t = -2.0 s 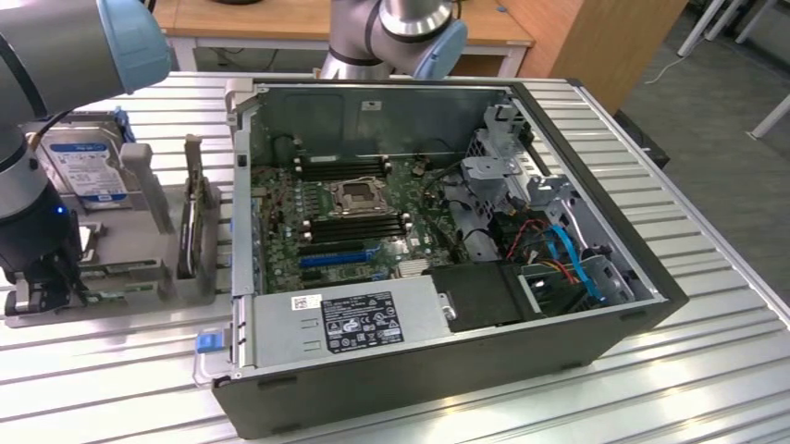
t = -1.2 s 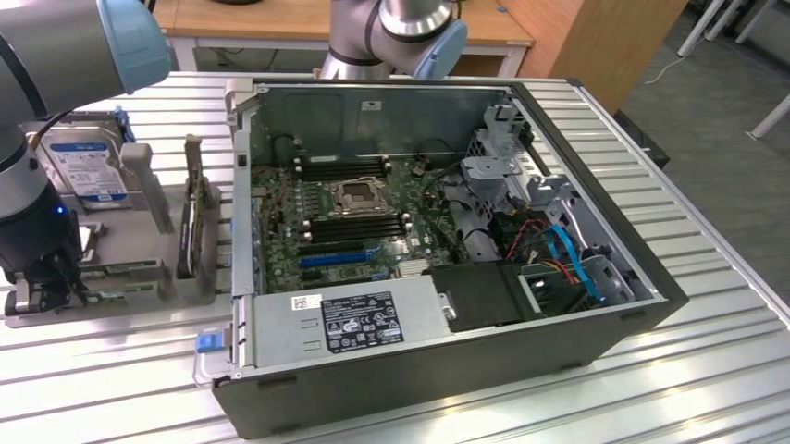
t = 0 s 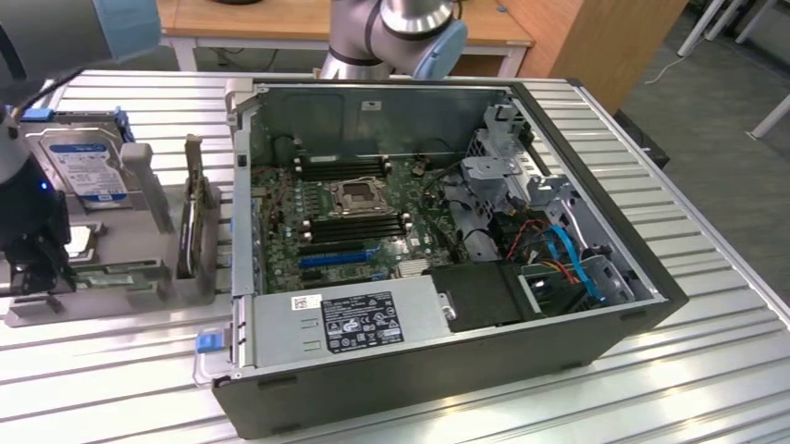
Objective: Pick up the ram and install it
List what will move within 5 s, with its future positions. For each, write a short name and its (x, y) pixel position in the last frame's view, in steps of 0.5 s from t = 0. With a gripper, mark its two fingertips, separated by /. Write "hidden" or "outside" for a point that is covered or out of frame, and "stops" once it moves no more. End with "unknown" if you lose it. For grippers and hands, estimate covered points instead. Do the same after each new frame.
green RAM stick: (75, 284) (69, 274) (63, 264) (53, 251) (44, 236) (34, 222) (23, 205) (13, 187) (2, 169) (14, 166) (26, 164)
gripper: (47, 290)/(46, 293) (37, 279)/(36, 282) (30, 272)/(29, 275) (19, 260)/(18, 263) (7, 246)/(6, 249) outside outside outside outside outside outside

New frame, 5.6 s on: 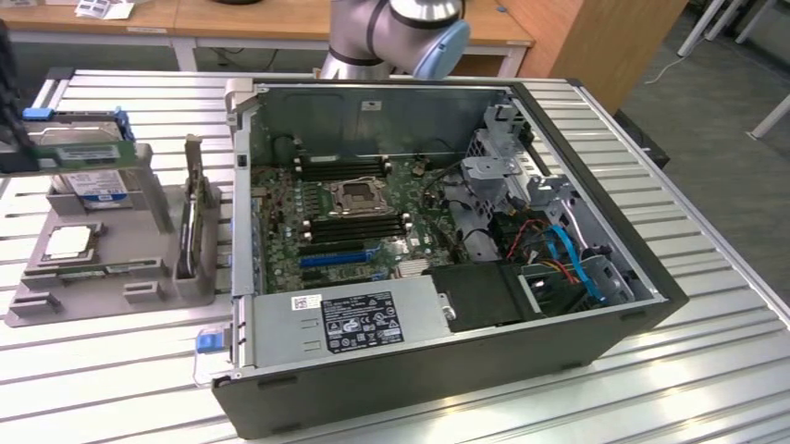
green RAM stick: (41, 160) (72, 162) (104, 164) (133, 166) (161, 168) (190, 169) (219, 171) (247, 172) (273, 172) (298, 171) (319, 170)
gripper: (0, 163)/outside (37, 165)/(37, 168) (72, 167)/(72, 170) (106, 168)/(105, 171) (137, 170)/(137, 173) (167, 171)/(167, 174) (195, 173)/(196, 176) (223, 175)/(223, 177) (248, 175)/(249, 178) (273, 174)/(273, 176) (296, 172)/(297, 175)

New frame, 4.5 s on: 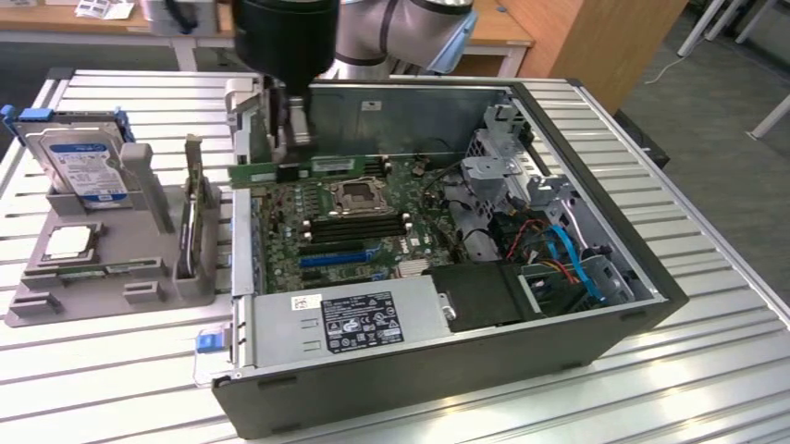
green RAM stick: (298, 171) (319, 170) (341, 169) (355, 168) (355, 166) (361, 158) (369, 152) stops
gripper: (273, 174)/(273, 176) (296, 172)/(297, 175) (319, 171)/(320, 174) (334, 170)/(335, 172) (333, 168)/(335, 170) (335, 156)/(336, 158) (349, 154)/(350, 156) stops

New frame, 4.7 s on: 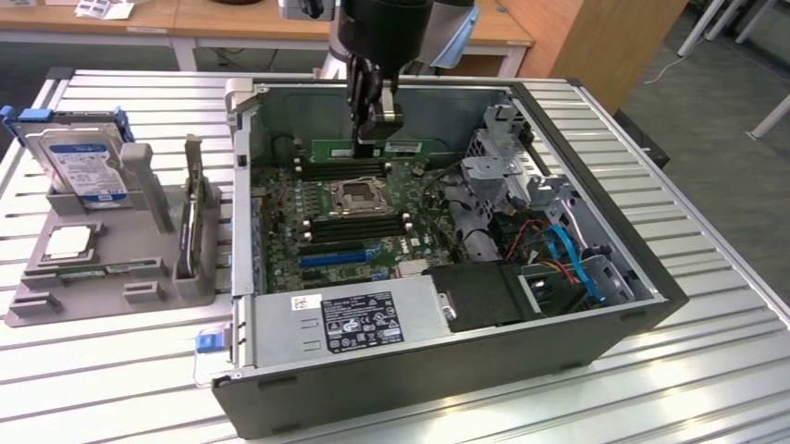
green RAM stick: (368, 150) (368, 151) (369, 152) (369, 153) (369, 156) (368, 160) (367, 164) (365, 165) (361, 161) (360, 163) (359, 167)
gripper: (349, 151)/(350, 153) (349, 151)/(350, 153) (349, 151)/(350, 153) (349, 153)/(349, 155) (348, 159)/(349, 161) (347, 165)/(348, 167) (347, 170)/(347, 173) (344, 166)/(344, 169) (341, 162)/(341, 164) (340, 164)/(340, 166) (339, 169)/(340, 171)

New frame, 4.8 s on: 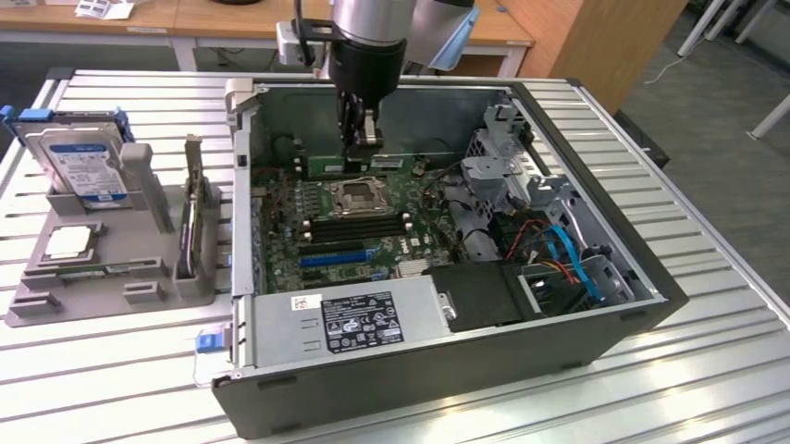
green RAM stick: (359, 165) (358, 171) (358, 177) (358, 186) (358, 189) (358, 192) (357, 199) (356, 204) stops
gripper: (339, 167)/(340, 169) (339, 173)/(339, 174) (339, 179)/(339, 181) (339, 187)/(340, 189) (339, 192)/(340, 194) (339, 195)/(340, 197) (339, 199)/(339, 201) (338, 204)/(339, 206) (338, 208)/(339, 210) stops

